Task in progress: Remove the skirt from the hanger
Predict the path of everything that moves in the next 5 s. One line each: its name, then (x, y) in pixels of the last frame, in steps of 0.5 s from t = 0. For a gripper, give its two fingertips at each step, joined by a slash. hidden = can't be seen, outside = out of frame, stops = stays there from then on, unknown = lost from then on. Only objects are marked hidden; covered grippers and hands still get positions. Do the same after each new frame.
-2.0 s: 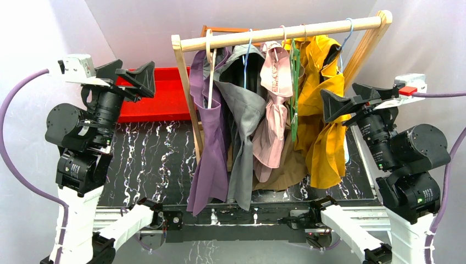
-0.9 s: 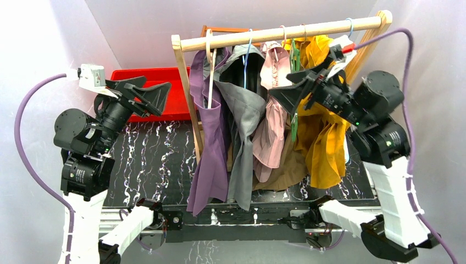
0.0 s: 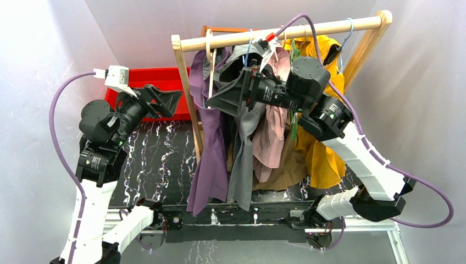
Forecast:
purple pleated skirt: (209, 131) (209, 131) (209, 131) (210, 130) (212, 121) (212, 125) (218, 130) (243, 161) (247, 167) (246, 171) (254, 181)
beige wooden hanger: (211, 76) (211, 76) (211, 76) (212, 75) (209, 72) (207, 69) (210, 78) (228, 113) (228, 128) (225, 131) (234, 154)
robot's left gripper: (159, 88)/(181, 90) (164, 91)/(185, 92) (165, 92)/(186, 93) (163, 92)/(184, 94) (162, 93)/(184, 95) (163, 93)/(185, 95) (170, 94)/(190, 96) (170, 95)/(190, 97) (165, 98)/(186, 98) (163, 110)/(184, 110) (169, 110)/(190, 108)
robot's right gripper: (207, 99)/(218, 90) (201, 83)/(217, 82) (203, 84)/(214, 86) (200, 92)/(212, 93) (205, 91)/(209, 91) (206, 88)/(209, 88) (210, 93)/(212, 93) (228, 121)/(229, 119) (245, 143)/(246, 141) (228, 147)/(229, 146) (254, 161)/(255, 159)

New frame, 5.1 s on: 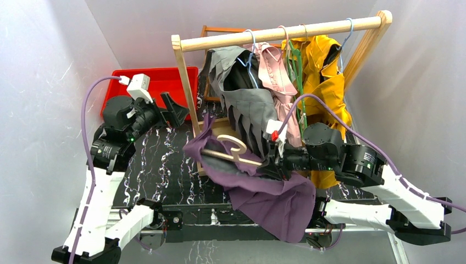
purple pleated skirt: (255, 182) (231, 183) (210, 173) (209, 170) (205, 167) (203, 166) (200, 166) (196, 169) stops
beige wooden hanger: (234, 157) (213, 151) (191, 134) (187, 126) (182, 122) (180, 121) (177, 122) stops
robot's left gripper: (167, 110)/(188, 109) (154, 109)/(177, 106) (159, 108)/(177, 108) (174, 101)/(188, 106) (181, 101)/(193, 102) (184, 101)/(192, 101) (188, 99)/(190, 99) (187, 99)/(190, 99) (186, 98)/(189, 97) (187, 97)/(189, 97) (169, 102)/(185, 101)
robot's right gripper: (255, 170)/(256, 168) (231, 160)/(232, 158) (209, 143)/(210, 141) (201, 137)/(202, 135) (197, 131)/(198, 130) (194, 134)/(195, 132) (187, 133)/(194, 123) (175, 123)/(185, 114) (175, 124)/(185, 115) (177, 124)/(183, 119) (184, 122)/(184, 122)

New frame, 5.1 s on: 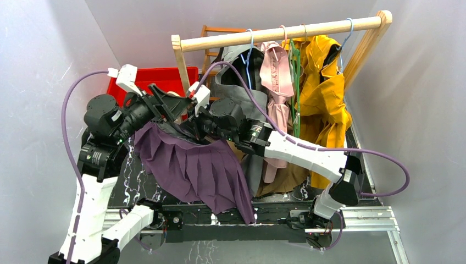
purple pleated skirt: (196, 167) (202, 162) (206, 161) (208, 161) (211, 159) (216, 163) (216, 166) (211, 169) (200, 172) (187, 160) (157, 123)
beige wooden hanger: (176, 124) (184, 120) (190, 123) (193, 125) (197, 126) (207, 129) (206, 125) (189, 105) (181, 82) (204, 83) (210, 85)
robot's left gripper: (176, 99)/(190, 98) (145, 114)/(166, 108) (150, 110)/(156, 109) (163, 105)/(164, 105) (155, 105)/(156, 104) (146, 109)/(147, 109) (155, 116)/(156, 116) (166, 123)/(167, 123) (160, 118)/(161, 118) (140, 95)/(141, 94) (132, 39)/(134, 39)
robot's right gripper: (182, 123)/(182, 123) (187, 121)/(187, 121) (191, 126)/(191, 126) (196, 127)/(196, 127) (203, 131)/(203, 131) (212, 133)/(212, 133) (219, 126)/(219, 126) (191, 98)/(191, 98) (199, 85)/(199, 85) (218, 90)/(218, 90) (229, 85)/(229, 85)

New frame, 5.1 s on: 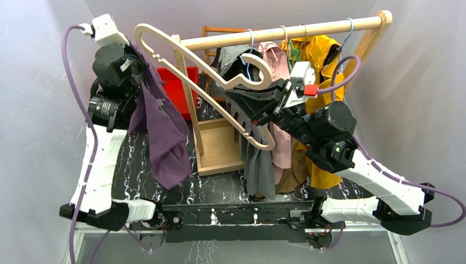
purple pleated skirt: (154, 119) (167, 81) (163, 65) (142, 54) (148, 66) (155, 79) (157, 87) stops
beige wooden hanger: (210, 85) (217, 73) (229, 63) (225, 67) (226, 69) (226, 72) (222, 76) (223, 87) (244, 120) (261, 142) (241, 128)
robot's left gripper: (132, 48)/(133, 48) outside outside outside (120, 17)/(121, 17) (138, 53)/(138, 52) (145, 77)/(146, 76) (139, 96)/(149, 89) (127, 93)/(144, 80) (145, 94)/(164, 85) (150, 102)/(169, 94)
robot's right gripper: (227, 87)/(227, 87) (238, 77)/(238, 77) (252, 67)/(252, 67) (245, 70)/(245, 70) (243, 74)/(243, 74) (246, 75)/(246, 75) (242, 77)/(242, 77) (233, 89)/(233, 89) (253, 122)/(253, 122) (253, 127)/(253, 127) (228, 109)/(228, 109)

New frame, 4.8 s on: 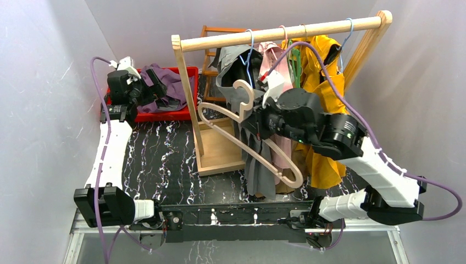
beige wooden hanger: (248, 136) (226, 112) (208, 90) (196, 81) (191, 75) (191, 75) (194, 92) (195, 82) (192, 91) (194, 92) (200, 93)
gray pleated skirt: (248, 116) (248, 116) (248, 116) (248, 116) (248, 116) (244, 117) (238, 117) (239, 117) (247, 117) (242, 117) (242, 117)
robot's left gripper: (146, 95)/(166, 87) (153, 110)/(172, 102) (156, 112)/(176, 104) (152, 111)/(173, 105) (143, 102)/(165, 94) (126, 94)/(150, 84) (115, 88)/(141, 78) (121, 90)/(148, 83) (120, 95)/(148, 90) stops
robot's right gripper: (243, 122)/(243, 122) (217, 94)/(217, 94) (200, 76)/(200, 76) (191, 73)/(191, 73) (189, 66)/(189, 66) (181, 70)/(199, 66) (215, 99)/(238, 81) (221, 94)/(241, 86) (219, 86)/(244, 76) (233, 72)/(253, 66) (234, 71)/(245, 68)

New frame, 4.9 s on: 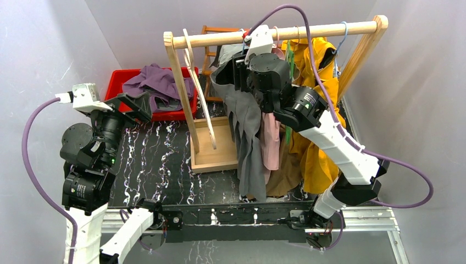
gray pleated skirt: (242, 117) (242, 117) (241, 117) (246, 138) (250, 159) (252, 163) (252, 163) (252, 163) (250, 163) (247, 162) (244, 162)
blue wire hanger: (241, 63) (240, 63) (239, 63) (240, 92) (240, 121) (238, 130) (236, 135) (237, 141) (238, 142) (239, 144) (240, 147)
robot's left gripper: (120, 96)/(148, 91) (121, 96)/(148, 91) (122, 96)/(149, 91) (128, 100)/(153, 95) (148, 121)/(170, 115) (191, 137)/(203, 136) (220, 152)/(231, 153) (218, 144)/(228, 143) (219, 140)/(220, 140) (225, 145)/(226, 145) (224, 148)/(225, 148)
robot's right gripper: (235, 69)/(250, 66) (237, 71)/(238, 71) (233, 66)/(233, 66) (250, 73)/(250, 73) (243, 110)/(243, 110) (241, 136)/(241, 136) (237, 139)/(237, 139) (237, 146)/(237, 146) (241, 150)/(241, 150) (228, 149)/(230, 146) (228, 143)/(228, 143)

